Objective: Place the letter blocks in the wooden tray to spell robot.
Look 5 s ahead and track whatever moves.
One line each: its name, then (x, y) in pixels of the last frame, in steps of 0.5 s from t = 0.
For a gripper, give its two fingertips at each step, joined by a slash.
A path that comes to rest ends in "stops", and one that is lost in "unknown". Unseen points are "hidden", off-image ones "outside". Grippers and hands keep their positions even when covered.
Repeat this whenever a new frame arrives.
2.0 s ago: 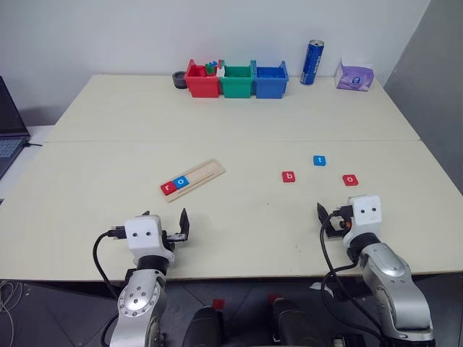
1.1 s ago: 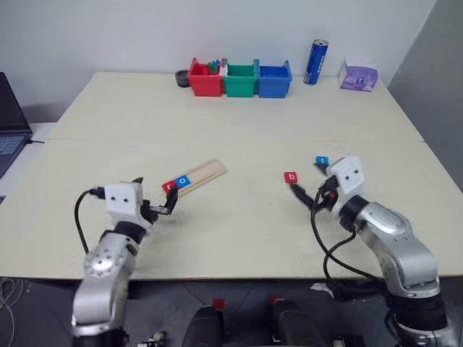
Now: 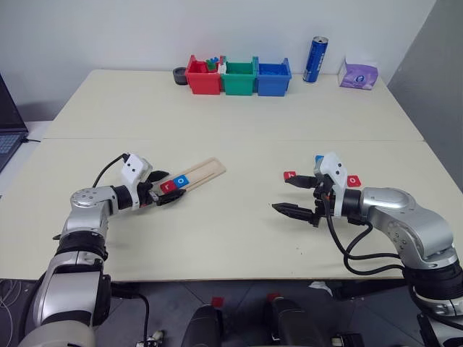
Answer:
wooden tray: (192, 180) (192, 180) (196, 183) (218, 202) (241, 222) (245, 220) (243, 220) (242, 216) (240, 215) stops
red letter r block: (169, 187) (168, 188) (171, 190) (191, 204) (213, 218) (216, 216) (216, 215) (215, 213) (213, 211) stops
blue letter o block: (181, 181) (181, 181) (184, 184) (205, 201) (228, 219) (230, 217) (229, 216) (229, 213) (227, 211) stops
left gripper: (169, 173)/(186, 190) (170, 176)/(185, 194) (174, 180)/(186, 199) (198, 192)/(203, 217) (224, 207)/(221, 234) (226, 207)/(224, 232) (225, 206)/(223, 231) (224, 203)/(223, 228) (223, 201)/(221, 229) (218, 199)/(216, 228) (212, 182)/(213, 210)
right gripper: (271, 205)/(284, 181) (270, 201)/(284, 177) (270, 199)/(284, 175) (271, 201)/(286, 178) (274, 207)/(287, 182) (281, 229)/(292, 200) (280, 227)/(290, 196) (271, 215)/(282, 183) (271, 213)/(282, 182) (273, 208)/(285, 179) (274, 201)/(290, 176)

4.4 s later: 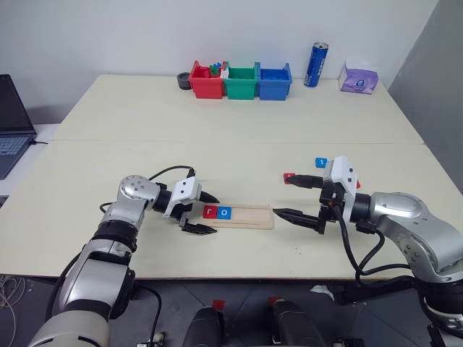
red letter b block: (290, 179) (291, 177) (290, 177) (291, 177) (292, 177) (294, 181) (298, 205) (301, 224) stops
left gripper: (220, 202)/(218, 231) (210, 184)/(207, 213) (222, 173)/(235, 202) (221, 173)/(240, 197) (224, 180)/(242, 205) (228, 185)/(246, 211) (238, 194)/(253, 223) (246, 201)/(260, 232) (252, 212)/(261, 247) (258, 223)/(263, 262) (255, 215)/(259, 253)
right gripper: (272, 210)/(284, 179) (275, 203)/(288, 176) (272, 192)/(297, 176) (281, 180)/(307, 173) (285, 179)/(304, 174) (288, 182)/(302, 179) (289, 206)/(304, 200) (291, 220)/(313, 210) (293, 228)/(306, 209) (296, 236)/(300, 207) (295, 234)/(297, 212)

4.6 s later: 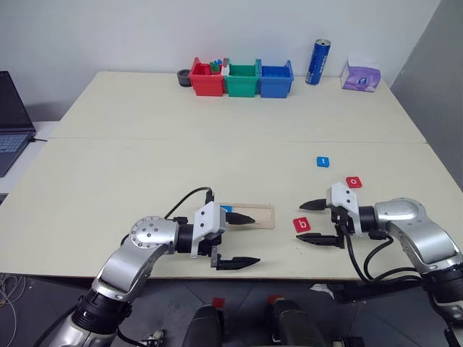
red letter b block: (302, 225) (303, 225) (304, 225) (280, 213) (257, 212) (245, 212) stops
left gripper: (256, 221)/(260, 260) (255, 213)/(259, 251) (253, 205)/(257, 242) (229, 197)/(233, 233) (211, 192)/(214, 227) (208, 193)/(211, 228) (208, 193)/(211, 228) (207, 193)/(210, 228) (200, 195)/(206, 228) stops
right gripper: (296, 236)/(299, 207) (295, 234)/(297, 213) (294, 231)/(295, 218) (270, 219)/(272, 205) (247, 219)/(249, 206) (234, 217)/(237, 204) (234, 218)/(238, 202) (235, 220)/(241, 197) (242, 200)/(245, 189) (238, 201)/(241, 192) (235, 202)/(237, 196)

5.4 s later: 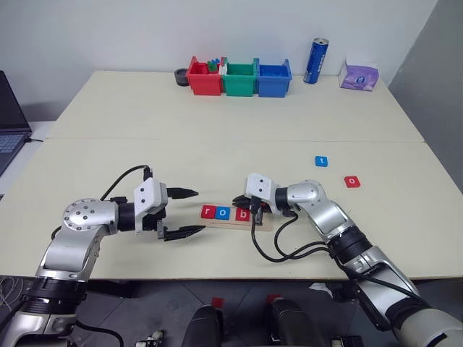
red letter o block: (352, 181) (354, 183) hidden (354, 182) (353, 182) (347, 187) (335, 202) (318, 219) (314, 226) stops
left gripper: (199, 194)/(206, 226) (199, 194)/(206, 227) (213, 186)/(224, 216) (256, 173)/(272, 202) (268, 175)/(284, 204) (270, 181)/(284, 212) (261, 195)/(272, 229) (253, 205)/(262, 241) (248, 205)/(256, 241) (252, 202)/(259, 239) (254, 207)/(260, 245)
right gripper: (231, 204)/(233, 200) (240, 197)/(241, 193) (293, 183)/(310, 166) (336, 187)/(369, 181) (339, 183)/(367, 179) (337, 187)/(358, 184) (326, 202)/(344, 199) (301, 208)/(325, 201) (314, 184)/(339, 168) (315, 233)/(318, 202) (311, 239)/(310, 211)

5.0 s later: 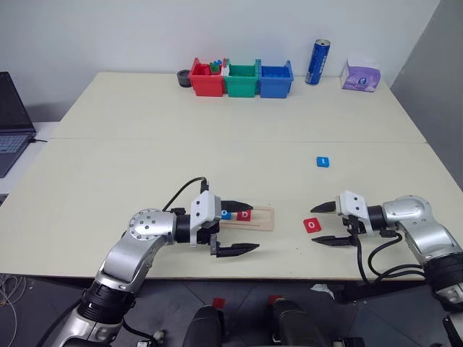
red letter o block: (313, 225) (292, 219) (271, 212) (260, 211) (259, 213) stops
left gripper: (254, 207)/(260, 245) (236, 204)/(242, 240) (218, 201)/(224, 235) (212, 199)/(217, 232) (213, 199)/(218, 232) (213, 199)/(218, 232) (212, 199)/(217, 232) (211, 199)/(216, 233) (214, 195)/(220, 229) (218, 190)/(227, 222) (218, 195)/(226, 228)
right gripper: (311, 239)/(310, 211) (291, 230)/(291, 207) (270, 221)/(272, 203) (260, 218)/(261, 203) (258, 220)/(260, 205) (258, 226)/(260, 201) (256, 220)/(258, 197) (253, 207)/(254, 197) (263, 196)/(267, 186) (279, 183)/(290, 167) (277, 193)/(284, 182)

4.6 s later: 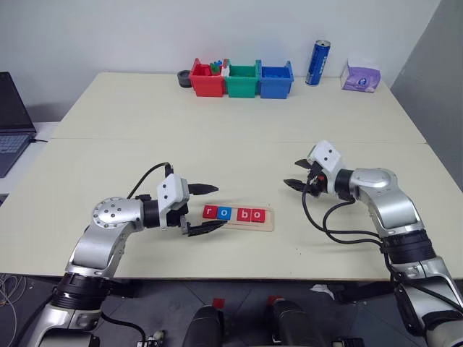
red letter b block: (244, 215) (243, 215) (243, 215) (243, 215) (243, 215) (241, 214) (237, 214) stops
red letter o block: (258, 215) (258, 215) (258, 215) (257, 215) (260, 214) (255, 215) (251, 215) stops
left gripper: (219, 189)/(228, 221) (218, 197)/(225, 230) (216, 205)/(222, 238) (211, 202)/(218, 237) (208, 202)/(215, 236) (207, 202)/(213, 236) (206, 202)/(212, 236) (205, 201)/(212, 235) (203, 182)/(212, 214) (211, 172)/(223, 204) (221, 175)/(232, 206)
right gripper: (283, 180)/(294, 163) (275, 197)/(282, 186) (268, 214)/(269, 210) (261, 217)/(262, 215) (265, 214)/(265, 212) (263, 215)/(264, 213) (260, 216)/(260, 214) (265, 212)/(266, 210) (283, 184)/(302, 169) (299, 167)/(330, 160) (304, 169)/(336, 165)

